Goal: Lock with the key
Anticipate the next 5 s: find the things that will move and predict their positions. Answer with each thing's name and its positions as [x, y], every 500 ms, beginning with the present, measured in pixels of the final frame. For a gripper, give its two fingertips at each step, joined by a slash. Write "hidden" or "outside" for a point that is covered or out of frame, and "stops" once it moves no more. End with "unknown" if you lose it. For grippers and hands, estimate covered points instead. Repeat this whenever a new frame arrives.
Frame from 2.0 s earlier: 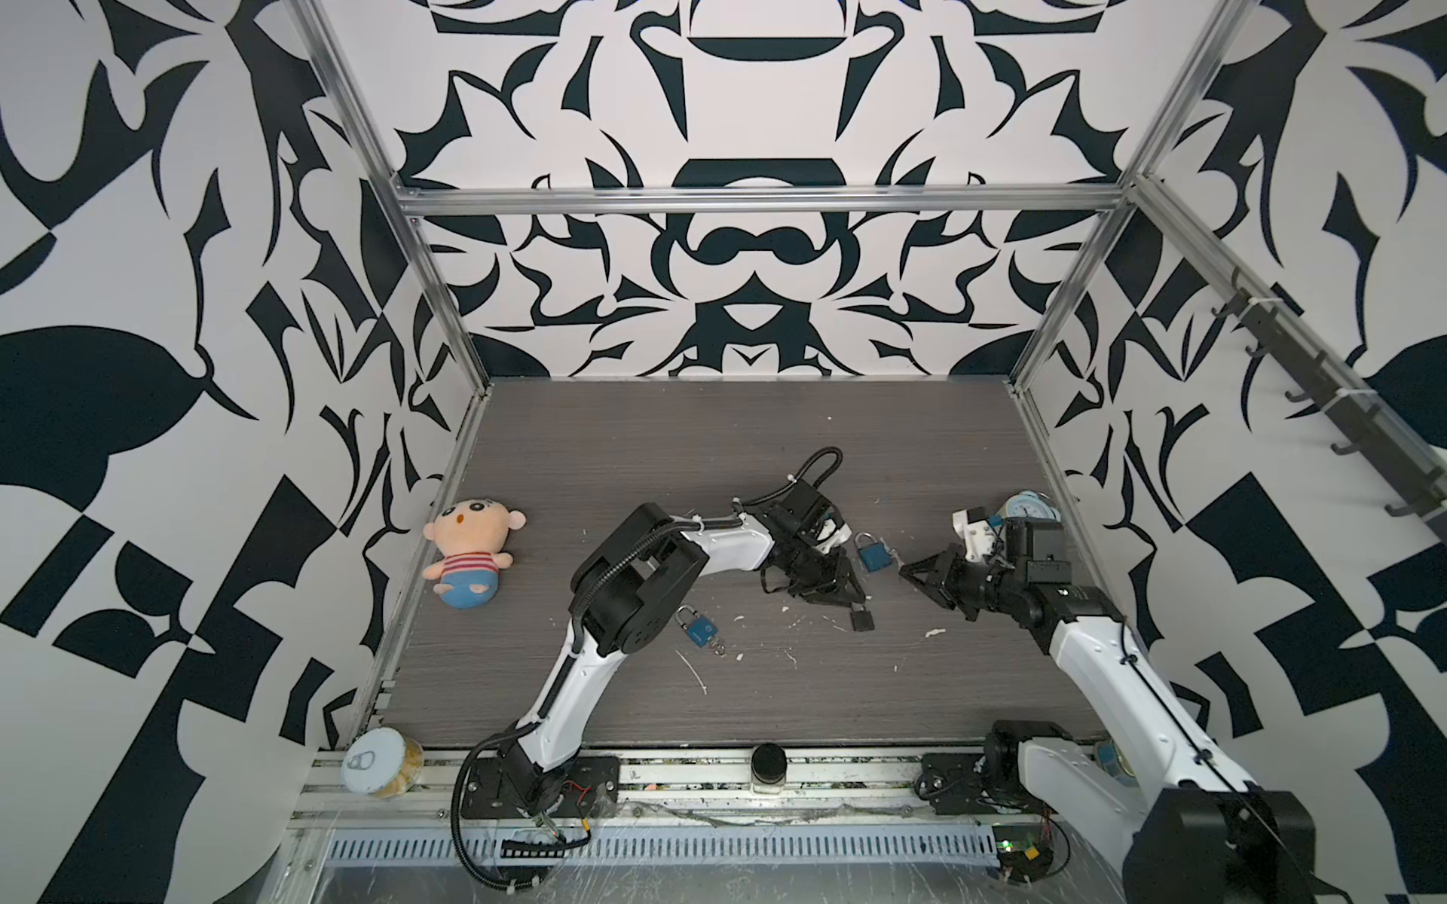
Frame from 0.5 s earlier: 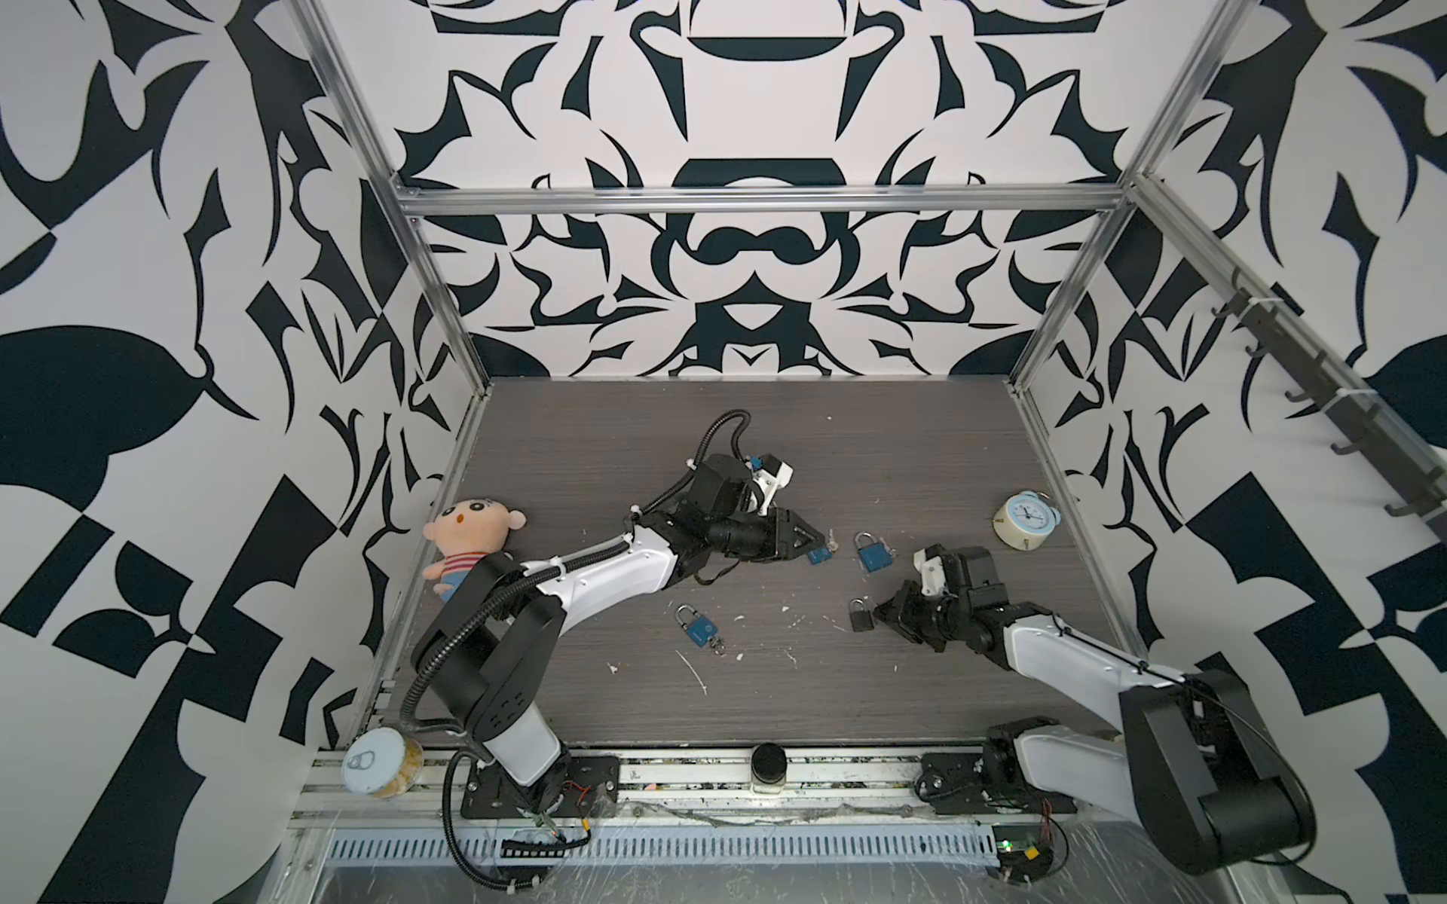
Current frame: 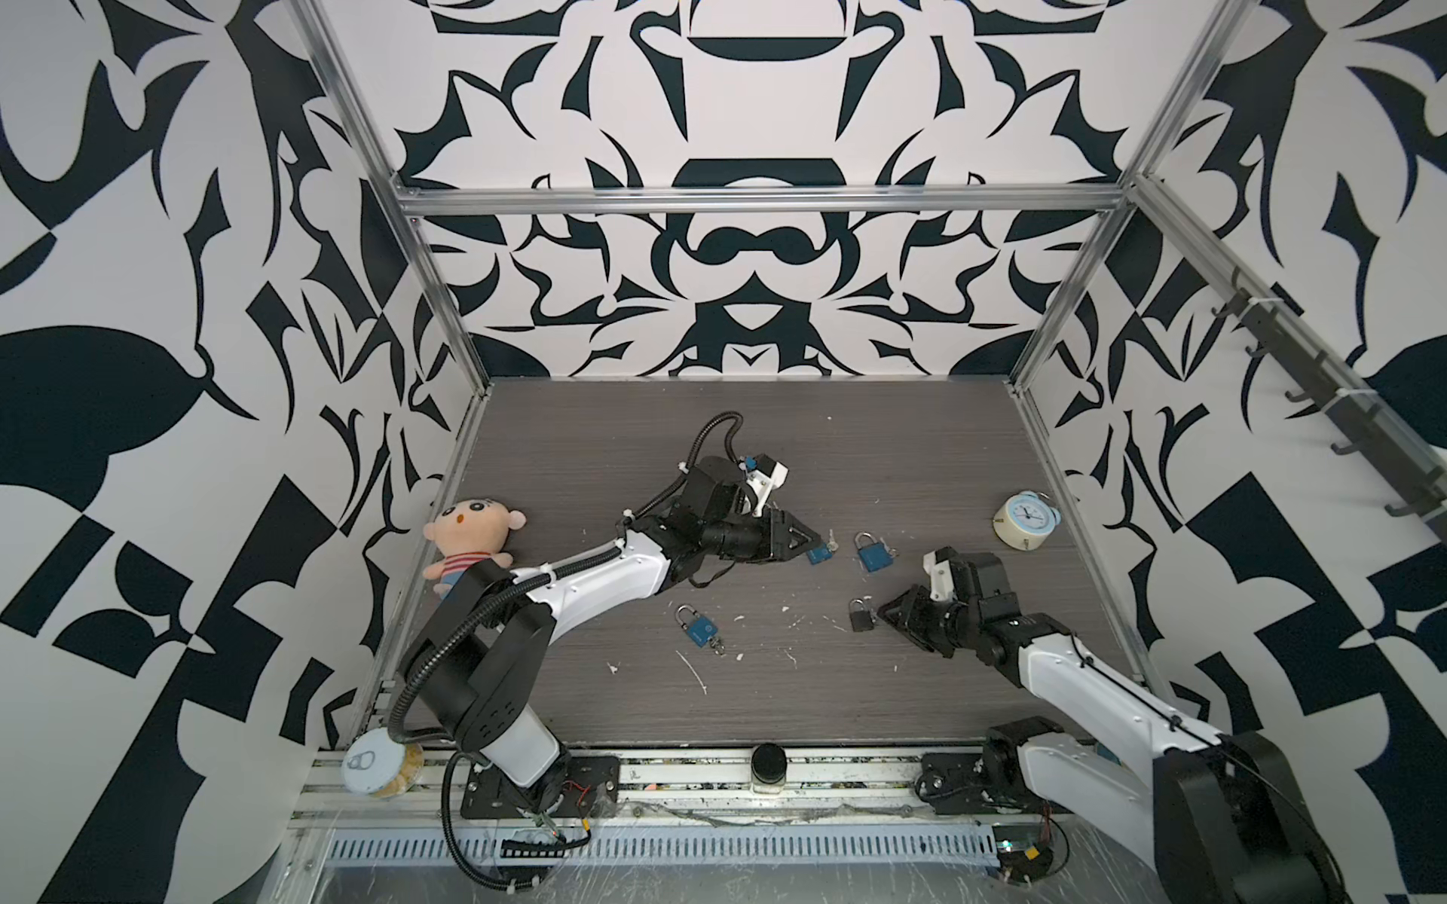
robot's left gripper: [807, 541]/[818, 539] [742, 525]/[754, 521] [652, 552]/[672, 541] [623, 572]/[642, 556] [622, 572]/[640, 557] [623, 574]/[641, 558] [633, 577]/[649, 563] [663, 581]/[676, 572] [669, 582]/[683, 572] [680, 583]/[692, 575] [679, 582]/[694, 572]
robot's right gripper: [879, 612]/[888, 620] [851, 593]/[863, 596] [759, 595]/[773, 589] [704, 628]/[730, 606] [694, 640]/[717, 617] [694, 640]/[709, 625] [689, 632]/[705, 617] [689, 627]/[705, 612] [696, 619]/[712, 606] stops

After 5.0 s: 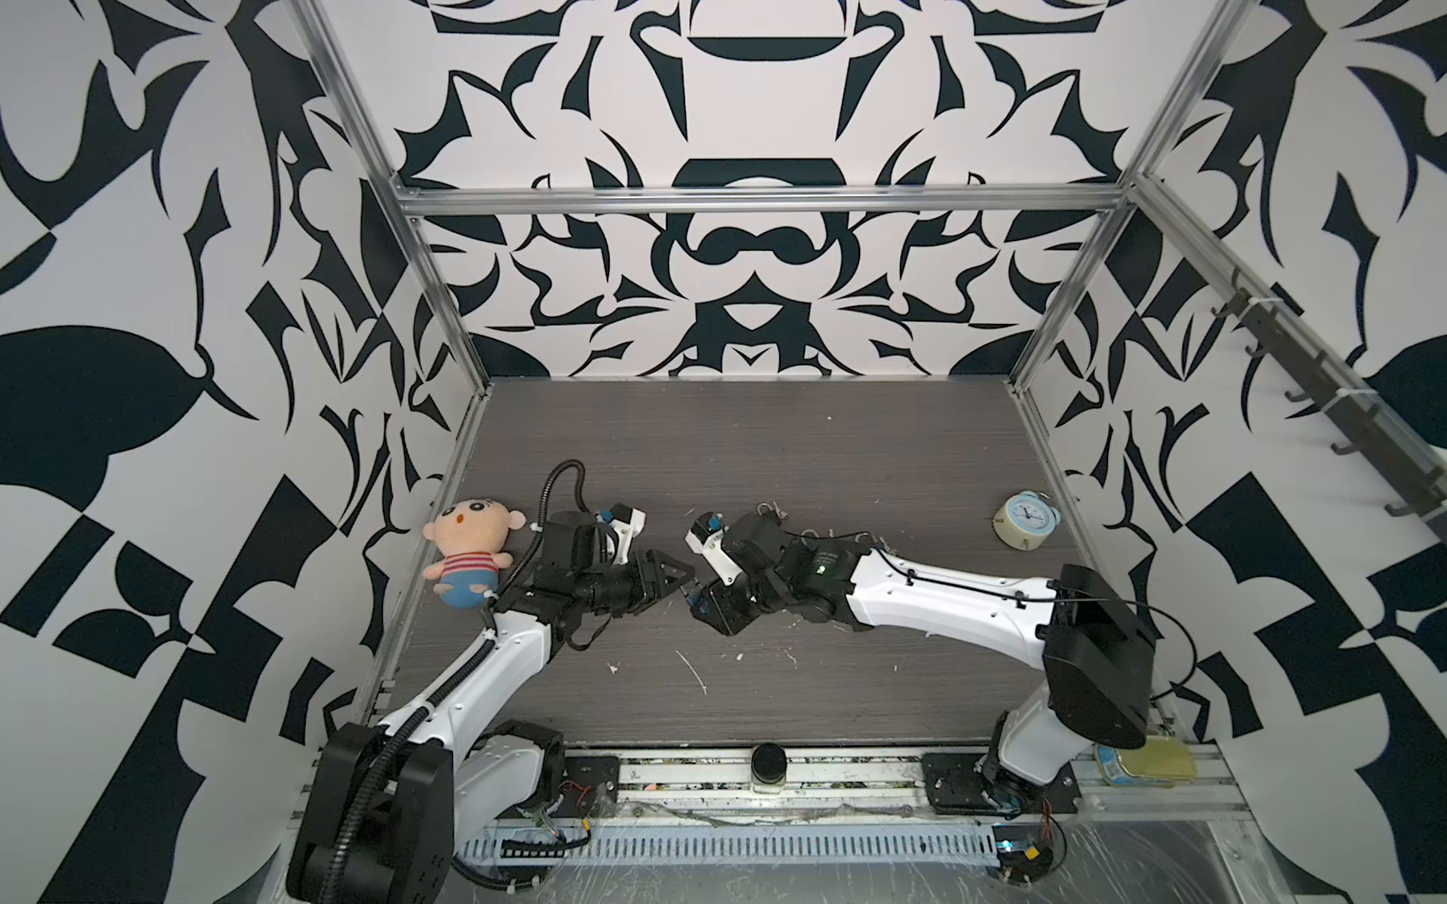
blue padlock: [703, 599] [705, 594] [705, 594] [706, 593] [711, 584] [720, 564] [732, 550] [737, 545] [735, 545] [739, 549] [746, 556]
robot's left gripper: [679, 582]/[694, 572] [685, 576]/[693, 571] [688, 576]/[697, 571] [697, 575]/[698, 574] [696, 563]/[697, 562] [704, 550]/[705, 549] [719, 533]/[721, 532] [724, 531]/[725, 530] [724, 531]/[726, 530] [723, 530]/[725, 529] [701, 523]/[721, 518]
robot's right gripper: [695, 612]/[710, 600] [697, 608]/[713, 598] [698, 607]/[714, 598] [699, 607]/[714, 598] [710, 589]/[729, 581] [737, 579]/[755, 569] [733, 579]/[749, 566] [734, 562]/[748, 552] [733, 556]/[743, 549] [733, 556]/[738, 552] [753, 558]/[758, 556]

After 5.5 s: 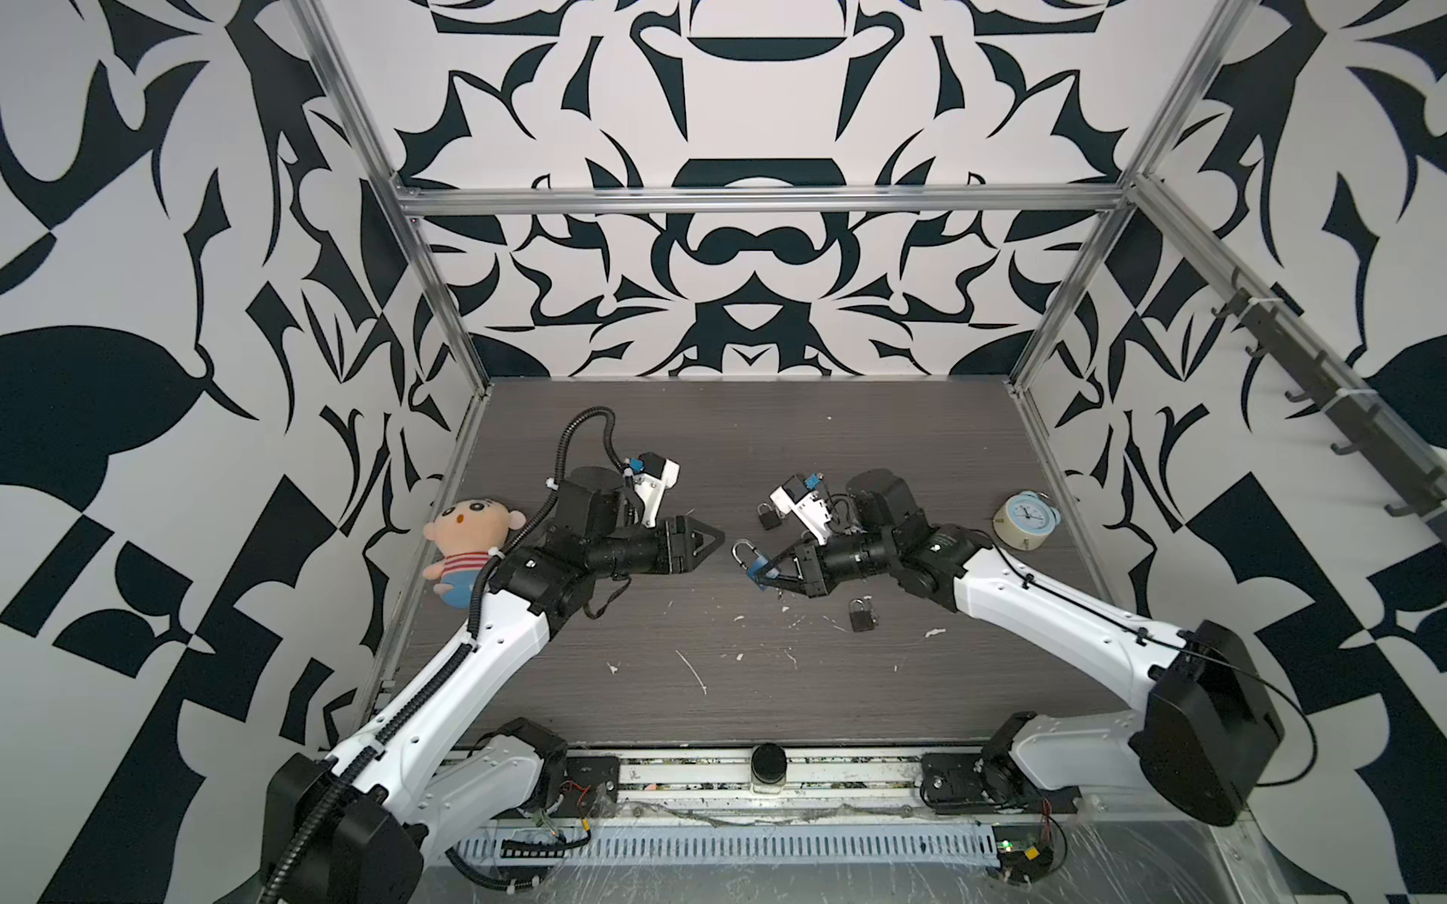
robot's left gripper: [704, 539]/[724, 538] [722, 551]/[738, 550] [726, 542]/[738, 543] stops

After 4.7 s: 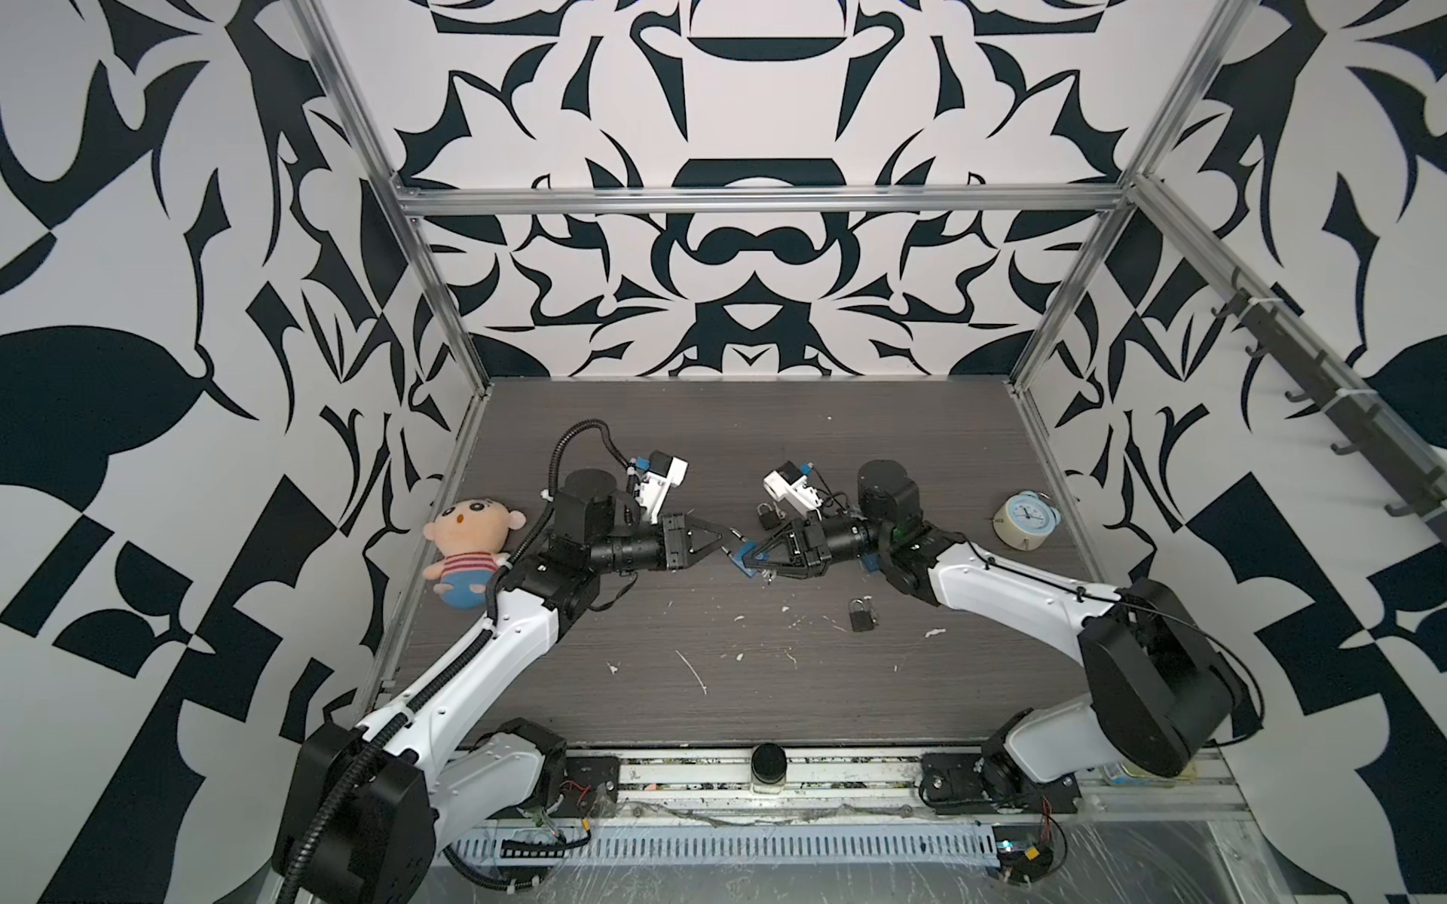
robot's right gripper: [743, 561]/[744, 563] [744, 564]/[744, 566] [742, 566]/[742, 568] [736, 564]/[736, 566] [735, 565]/[736, 567] [737, 533]/[743, 537] [758, 535]/[762, 538] [763, 550]/[765, 552] stops

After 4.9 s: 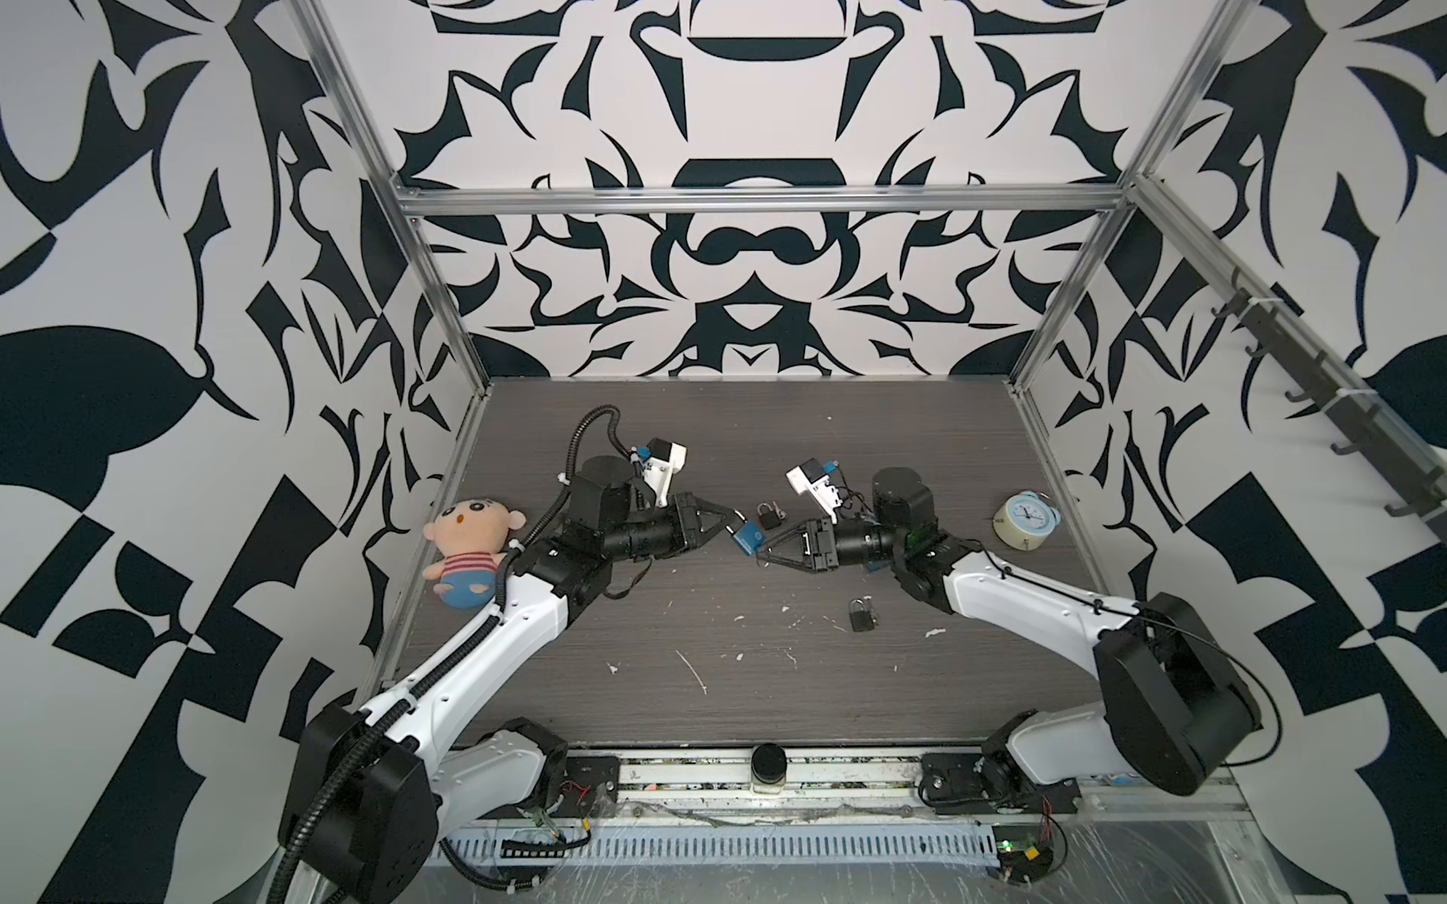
blue padlock: [746, 533] [735, 524] [720, 528] [712, 536] [733, 562] [754, 588] [766, 605] stops
small silver key: [762, 554] [753, 545] [763, 538] [773, 533] [782, 532] [791, 532] [796, 531] [796, 531] [804, 536] [795, 551] [785, 574]
robot's left gripper: [731, 515]/[733, 514] [717, 505]/[719, 504] [689, 489]/[690, 488] [698, 522]/[699, 521] [740, 562]/[741, 561] [762, 582]/[764, 581] [762, 589]/[764, 588] [757, 593]/[760, 591] [736, 594]/[748, 590] [697, 551]/[717, 548] [668, 559]/[693, 555]
robot's right gripper: [756, 554]/[758, 555] [755, 550]/[755, 550] [758, 557]/[758, 557] [779, 532]/[779, 532] [803, 524]/[803, 524] [802, 535]/[802, 535] [801, 541]/[801, 541] [801, 540]/[802, 541] [816, 543]/[816, 544] [797, 565]/[799, 565] [786, 577]/[788, 577]

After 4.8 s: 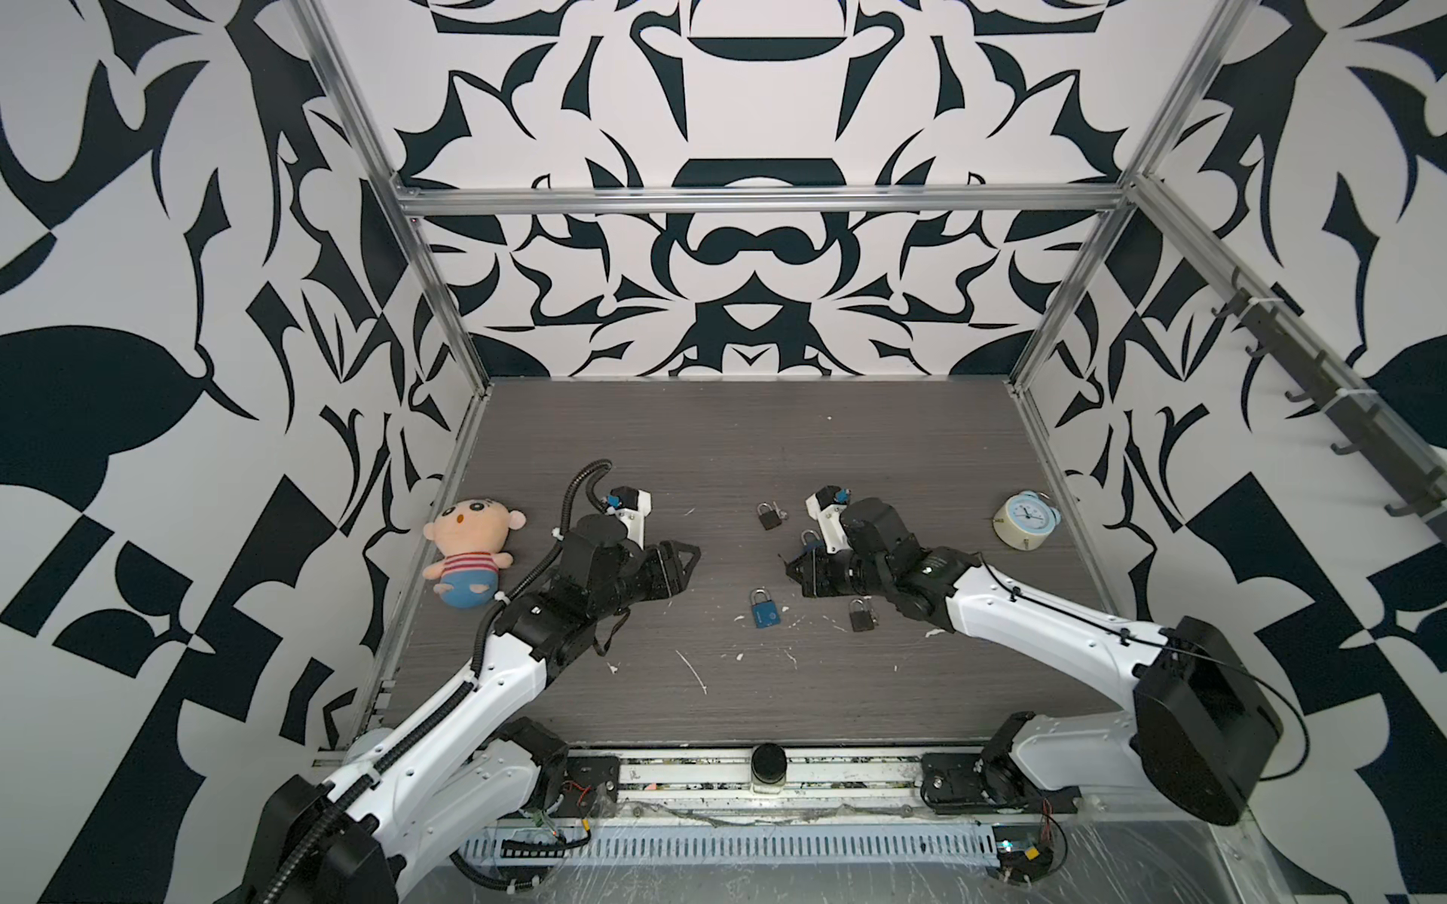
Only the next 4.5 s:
small silver key: [785, 567] [785, 585] [785, 602] [785, 613] stops
robot's left gripper: [674, 555]/[698, 551] [668, 562]/[693, 558] [668, 565]/[694, 560] [669, 566]/[694, 561] [665, 563]/[691, 558] [624, 527]/[679, 519] [550, 492]/[612, 481] [538, 516]/[599, 514] [552, 526]/[608, 527] [555, 504]/[609, 506]
robot's right gripper: [788, 570]/[789, 570] [787, 583]/[788, 583] [792, 600]/[793, 600] [779, 606]/[789, 608] [787, 590]/[799, 591] [803, 531]/[855, 524] [918, 493]/[983, 500] [935, 526]/[996, 533] [930, 523]/[989, 529] [919, 515]/[976, 518]

